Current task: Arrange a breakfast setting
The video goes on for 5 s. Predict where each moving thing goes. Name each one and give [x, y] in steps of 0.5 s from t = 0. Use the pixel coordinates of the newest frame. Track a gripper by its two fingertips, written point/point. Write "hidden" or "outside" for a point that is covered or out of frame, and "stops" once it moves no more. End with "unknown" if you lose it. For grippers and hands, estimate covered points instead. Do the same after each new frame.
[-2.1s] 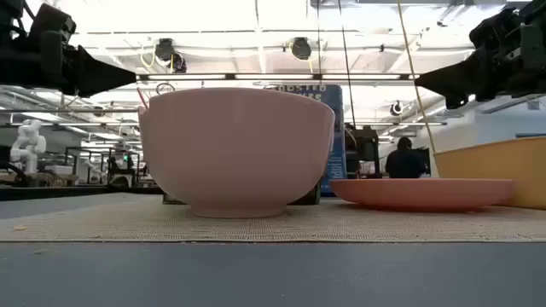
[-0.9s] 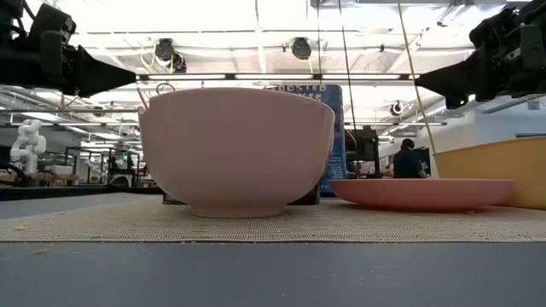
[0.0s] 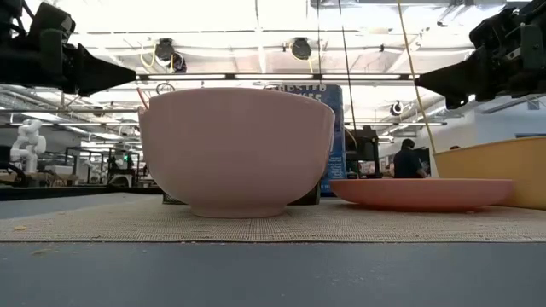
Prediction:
robot's left gripper: [138, 75]/[137, 73] [134, 42]/[133, 37] [132, 34]/[131, 28] [128, 28]/[127, 18] [126, 48]/[132, 26] [126, 48]/[132, 26] [124, 44]/[130, 21] [131, 38]/[134, 6] [167, 17]/outside [213, 60]/[230, 54] [231, 108]/[244, 102]

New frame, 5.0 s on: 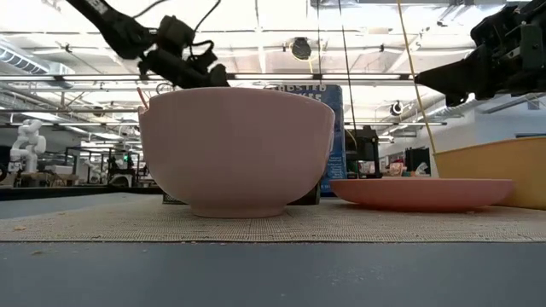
blue Frosted Flakes cereal box: [304, 141] [304, 141] [304, 141] [304, 141] [304, 142] [304, 143] [304, 145] [307, 138] [320, 111] [335, 80] [349, 51]
robot's left gripper: [231, 108]/[244, 102] [247, 118]/[258, 110] [272, 120]/[283, 110] [278, 115]/[289, 107] [279, 114]/[289, 109] [282, 112]/[286, 111] [284, 111]/[284, 110] [286, 99]/[286, 99] [288, 78]/[288, 78] [305, 46]/[305, 45] [318, 21]/[318, 21]
robot's right gripper: [420, 91]/[418, 93] [420, 91]/[418, 93] [420, 91]/[418, 93] [420, 91]/[418, 93] [420, 91]/[418, 93] [420, 91]/[418, 93] [420, 91]/[418, 93] [420, 91]/[418, 93] [419, 86]/[417, 87] [419, 47]/[418, 50] [425, 28]/[417, 47]

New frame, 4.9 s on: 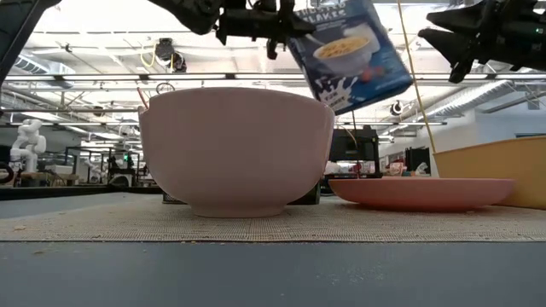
blue Frosted Flakes cereal box: [348, 54] [352, 40] [358, 17] [365, 12] [373, 7] [373, 7] [374, 5] [376, 5] stops
robot's left gripper: [317, 25]/[317, 24] [315, 5]/[315, 4] outside outside outside outside outside outside outside stops
robot's right gripper: [424, 31]/[418, 44] [425, 30]/[412, 61] [411, 58]/[410, 81] [408, 38]/[402, 64] [415, 16]/[399, 46] [407, 19]/[396, 47] [408, 14]/[398, 42] outside/[398, 26] outside/[397, 29] outside/[397, 29] outside/[395, 35]

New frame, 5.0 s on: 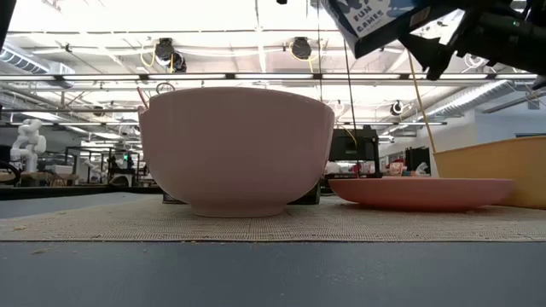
blue Frosted Flakes cereal box: [379, 6] [381, 7] [380, 7] [378, 6] [372, 8] [357, 13] [332, 19] [331, 19] [332, 19] [330, 24] [330, 32]
robot's right gripper: outside/[395, 35] [406, 2]/[393, 44] [406, 3]/[394, 36] [404, 8]/[396, 33] [405, 7]/[395, 31] [402, 18]/[392, 40] [401, 19]/[393, 39] [403, 17]/[393, 36] [410, 14]/[396, 36] [411, 16]/[397, 37] [411, 23]/[397, 44]

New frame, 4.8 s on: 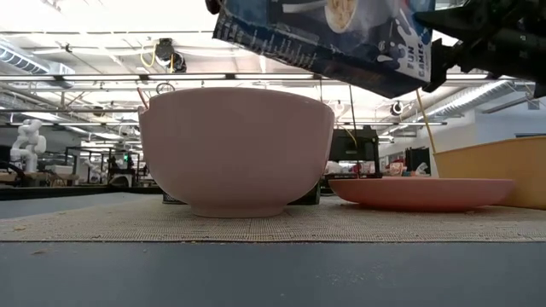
blue Frosted Flakes cereal box: [328, 27] [332, 40] [333, 41] [332, 36] [333, 30] [339, 34] [341, 32] [335, 30] [328, 29] [323, 30] [328, 26]
robot's left gripper: outside outside outside outside outside outside [225, 1]/outside [226, 3]/outside [219, 13]/outside stops
robot's right gripper: [411, 20]/[397, 41] [412, 22]/[398, 43] [412, 22]/[398, 43] [413, 20]/[398, 42] [416, 7]/[401, 29] [417, 5]/[402, 25] [417, 4]/[402, 24] outside/[395, 9] outside/[395, 4] outside/[391, 13] outside/[393, 8]

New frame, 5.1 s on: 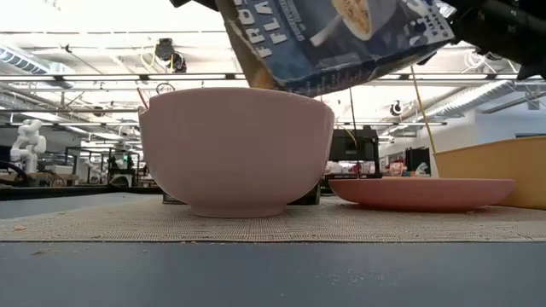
blue Frosted Flakes cereal box: [329, 25] [324, 29] [320, 31] [319, 31] [321, 29] [318, 32] [324, 28] [317, 31] [310, 30] [307, 29] [302, 33]
robot's left gripper: [222, 11]/outside [221, 11]/outside [222, 10]/outside [224, 9]/outside [222, 10]/outside [223, 10]/outside [223, 10]/outside [230, 3]/outside outside outside outside
robot's right gripper: outside/[395, 1] outside/[392, 10] outside/[392, 11] outside/[394, 5] [403, 0]/[391, 18] outside/[393, 11] outside/[392, 13] [401, 11]/[389, 28] [399, 21]/[388, 39] [399, 22]/[388, 39] [398, 16]/[382, 47]

